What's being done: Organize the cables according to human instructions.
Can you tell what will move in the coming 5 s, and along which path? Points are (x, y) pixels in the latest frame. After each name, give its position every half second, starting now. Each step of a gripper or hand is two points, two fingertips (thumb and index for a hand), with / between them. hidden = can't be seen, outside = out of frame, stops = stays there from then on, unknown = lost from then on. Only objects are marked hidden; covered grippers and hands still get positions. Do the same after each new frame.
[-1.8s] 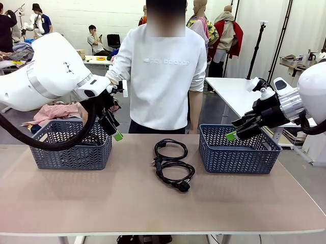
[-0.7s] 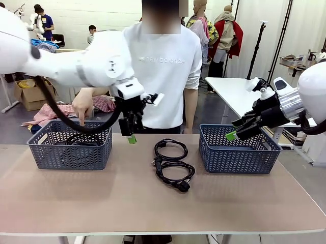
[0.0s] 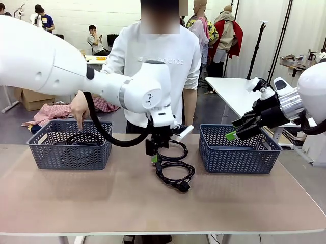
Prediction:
coiled black power cable: (175, 175) (175, 175) (175, 175) (175, 175) (175, 175) (175, 175) (175, 175) (175, 175) (175, 173) (174, 165) (155, 138)
hand on the left: (85, 118)/(80, 130) (84, 117)/(79, 130) (84, 117)/(79, 130) (84, 117)/(79, 130) (83, 117)/(79, 130) (83, 117)/(78, 129) (83, 117)/(78, 129) (83, 117)/(79, 128) (83, 116)/(79, 128) outside (119, 118)/(115, 126)
robot's left gripper: (155, 160)/(167, 148) (158, 167)/(170, 155) (158, 167)/(170, 155) (160, 173)/(173, 160) (159, 183)/(172, 171) (160, 188)/(173, 176) (160, 188)/(171, 178) (163, 186)/(167, 183) (163, 184)/(165, 182) (163, 182)/(165, 180) (144, 143)/(146, 141)

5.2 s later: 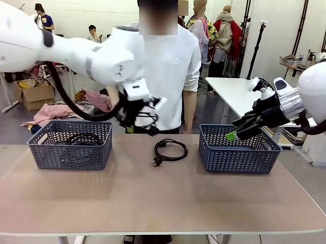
coiled black power cable: (142, 121) (103, 116) (94, 119) (93, 121) (89, 124) (85, 127) (83, 135) (81, 144) stops
hand on the left: (119, 118)/(115, 126) (124, 135)/(120, 141) stops
robot's left gripper: (130, 131)/(132, 129) (94, 127)/(95, 125) (83, 131)/(84, 129) (85, 131)/(86, 129) (78, 135)/(78, 133) (76, 136)/(77, 134) (74, 138)/(76, 130) (69, 138)/(73, 126) (69, 137)/(73, 126) (71, 137)/(74, 126) (83, 133)/(85, 121)

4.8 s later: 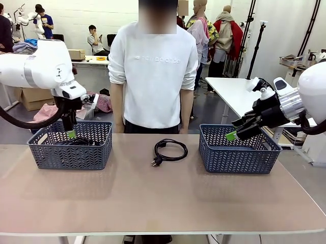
hand on the left: (124, 134)/(121, 141) (124, 134)/(121, 141) (124, 134)/(121, 141) (124, 134)/(120, 140) (123, 133)/(120, 139) outside (85, 117)/(79, 129) (84, 118)/(79, 130) (84, 118)/(78, 130) stops
hand on the right: (179, 135)/(182, 141) (179, 135)/(182, 141) (180, 135)/(183, 141) (180, 135)/(183, 141) (180, 135)/(183, 141) (183, 135)/(186, 141) (190, 134)/(193, 141) (186, 136)/(190, 142) (186, 135)/(189, 142) stops
robot's left gripper: (73, 136)/(76, 125) (100, 130)/(100, 118) (113, 137)/(110, 124) (117, 151)/(116, 137) (117, 151)/(116, 137) (117, 151)/(116, 137) (117, 151)/(116, 137) (117, 151)/(116, 137) (117, 151)/(117, 137) (123, 140)/(132, 127) (133, 135)/(148, 127)

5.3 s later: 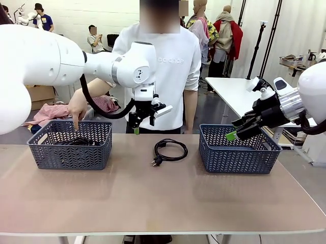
coiled black power cable: (170, 151) (170, 151) (170, 151) (170, 151) (170, 151) (170, 151) (170, 151) (170, 152) (170, 154) (170, 146) (158, 129)
hand on the left: (81, 118)/(76, 130) (81, 117)/(77, 129) (81, 116)/(77, 128) (81, 115)/(76, 127) (79, 115)/(75, 127) (77, 115)/(73, 126) outside outside outside outside (120, 118)/(116, 123)
robot's left gripper: (137, 134)/(152, 126) (137, 134)/(152, 127) (145, 143)/(161, 136) (147, 151)/(164, 146) (149, 156)/(166, 151) (150, 157)/(167, 152) (150, 160)/(164, 156) (154, 159)/(160, 157) (156, 158)/(157, 158) (156, 153)/(159, 152) (150, 133)/(152, 132)

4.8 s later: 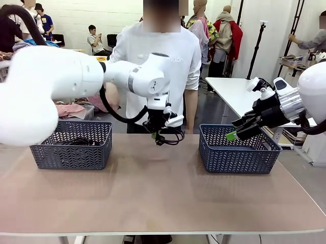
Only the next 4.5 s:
coiled black power cable: (169, 135) (142, 118) (110, 115) (99, 117) (95, 118) (88, 116) (82, 124) (81, 129) (83, 141) (83, 141)
hand on the left: (117, 108)/(113, 113) (126, 133)/(122, 139) stops
robot's left gripper: (155, 140)/(157, 139) (131, 124)/(133, 123) (93, 122)/(94, 120) (87, 126)/(88, 124) (87, 127)/(88, 124) (78, 124)/(79, 122) (72, 133)/(73, 131) (72, 136)/(73, 132) (69, 138)/(73, 128) (69, 137)/(79, 126)

